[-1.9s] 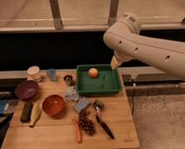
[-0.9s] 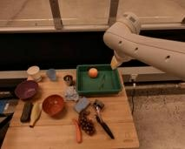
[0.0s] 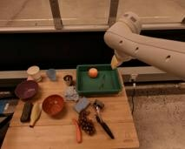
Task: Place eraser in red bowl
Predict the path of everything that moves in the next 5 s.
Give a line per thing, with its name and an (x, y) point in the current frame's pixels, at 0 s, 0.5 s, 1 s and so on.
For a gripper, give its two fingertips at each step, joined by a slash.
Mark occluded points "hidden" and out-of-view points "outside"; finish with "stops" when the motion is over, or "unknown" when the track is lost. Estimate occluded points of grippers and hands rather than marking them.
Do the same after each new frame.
robot's right gripper: (114, 68)/(136, 58) (98, 66)/(118, 56) (78, 72)/(96, 61) (77, 73)/(95, 61) (67, 81)/(83, 68) (49, 84)/(66, 71) (51, 84)/(67, 71) (39, 90)/(54, 74) (19, 106)/(31, 86) (19, 107)/(31, 86) (8, 115)/(18, 95)

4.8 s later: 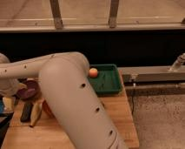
robot's right gripper: (13, 111)/(24, 91) (9, 115)/(17, 95) (11, 122)/(22, 102) (11, 128)/(23, 109) (16, 126)/(26, 107) (21, 125)/(30, 106) (20, 123)/(28, 104) (19, 122)/(26, 104) (19, 123)/(26, 105) (19, 124)/(26, 106) (19, 125)/(26, 107)

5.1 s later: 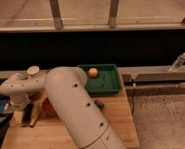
black eraser: (27, 112) (27, 112) (25, 112) (25, 105) (34, 100) (44, 102) (48, 103) (50, 102) (52, 101) (54, 100) (55, 100)
robot's right gripper: (20, 125)/(27, 107) (21, 124)/(26, 111) (22, 118)/(23, 115) (18, 109)/(19, 108) (31, 102)/(31, 100) (45, 105)/(45, 103) (44, 105)/(45, 103) (48, 104)/(49, 103) (48, 107)/(54, 99) (46, 110)/(58, 93) (47, 109)/(58, 92)

